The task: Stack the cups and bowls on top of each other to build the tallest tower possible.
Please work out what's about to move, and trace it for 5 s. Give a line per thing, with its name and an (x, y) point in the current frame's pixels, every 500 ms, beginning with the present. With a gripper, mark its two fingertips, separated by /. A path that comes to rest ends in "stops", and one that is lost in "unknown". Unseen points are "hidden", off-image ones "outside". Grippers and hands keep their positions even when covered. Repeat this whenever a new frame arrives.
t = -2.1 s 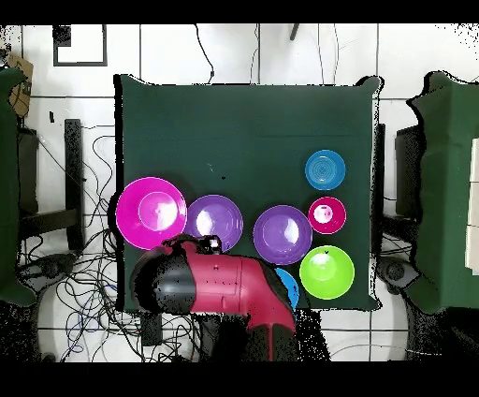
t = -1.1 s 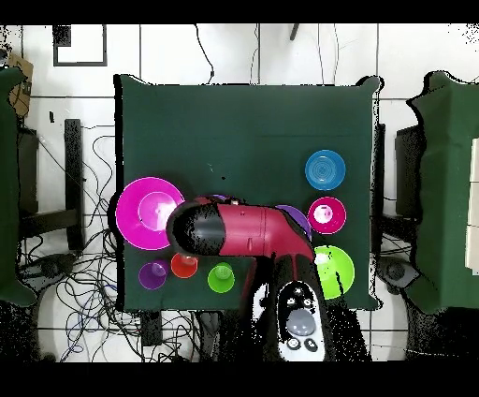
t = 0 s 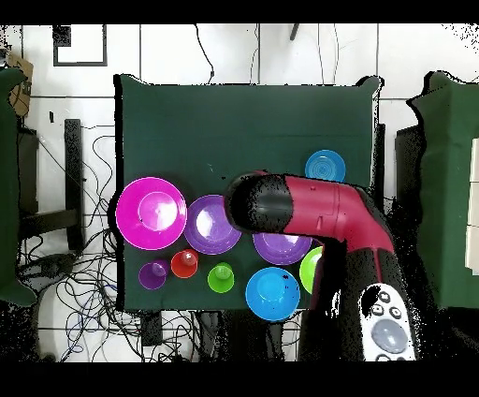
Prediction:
gripper: (265, 179)/(283, 178) (282, 158)/(300, 157) (285, 151)/(304, 150) (233, 183)/(252, 181) (244, 184)/(263, 184) (258, 183)/(276, 184) (259, 192)/(276, 192) (264, 190)/(279, 190) (265, 176)/(281, 176) (270, 163)/(286, 162) (290, 158)/(306, 157)

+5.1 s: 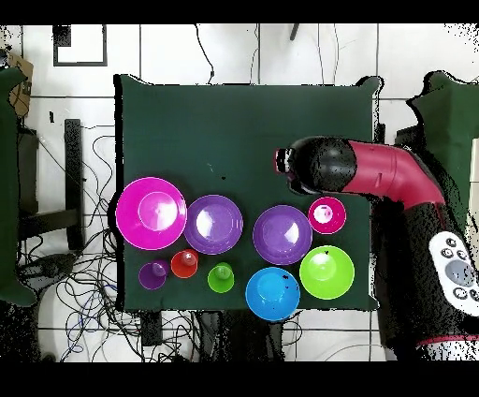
gripper: (292, 159)/(309, 158) (313, 171)/(329, 172) (312, 186)/(326, 186) (298, 189)/(312, 188) (292, 186)/(306, 185) (289, 173)/(303, 172) (282, 150)/(296, 149) (279, 147)/(293, 145) (282, 153)/(296, 150) (296, 153)/(309, 149) (302, 152)/(316, 148)

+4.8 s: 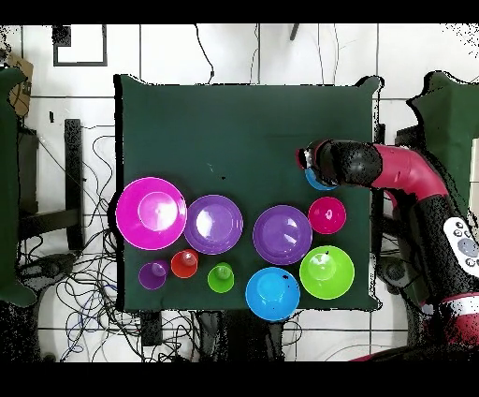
gripper: (301, 152)/(315, 148) (301, 155)/(315, 151) (300, 165)/(313, 161) (298, 174)/(310, 170) stops

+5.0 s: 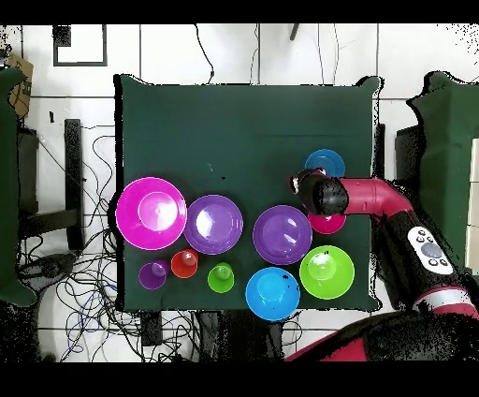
small blue bowl: (325, 169) (321, 170) (314, 172) (302, 175) (288, 179) (275, 181) (270, 183) (263, 184) (254, 184) (254, 184) (254, 189)
gripper: (295, 175)/(308, 171) (291, 174)/(304, 171) (284, 176)/(297, 174) (272, 177)/(285, 175) (259, 177)/(272, 176) (247, 177)/(261, 177) (242, 177)/(255, 178) (235, 177)/(248, 178) (228, 177)/(241, 178) (226, 184)/(240, 185) (235, 207)/(249, 208)

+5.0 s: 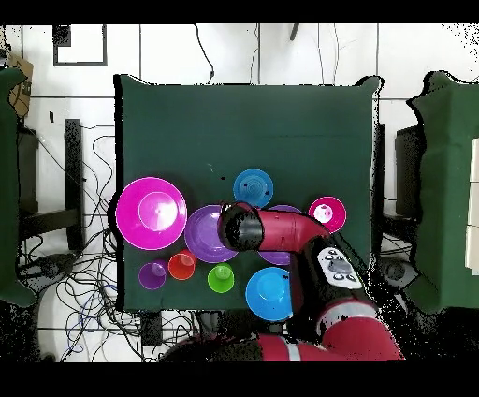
gripper: (237, 208)/(251, 210) (252, 216)/(267, 218) (258, 216)/(274, 218) (276, 228)/(291, 232) (267, 231)/(282, 235) (254, 234)/(269, 237) (241, 249)/(255, 252) (230, 256)/(244, 259) (228, 259)/(241, 263) (233, 256)/(244, 264) (234, 252)/(243, 262)

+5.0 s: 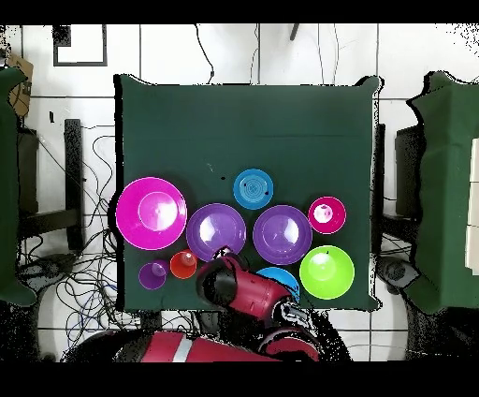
purple bowl: (216, 233) (220, 235) (223, 235) (222, 235) (220, 234) (220, 234) (220, 234) (222, 234) (222, 231) (222, 221) (222, 211)
gripper: (234, 252)/(243, 262) (242, 252)/(251, 262) (247, 250)/(256, 261) (245, 241)/(254, 252) (238, 236)/(247, 246) (236, 241)/(245, 251) (236, 247)/(244, 255) (240, 250)/(241, 251) (241, 247)/(243, 248) (245, 234)/(245, 234) (244, 223)/(244, 223)

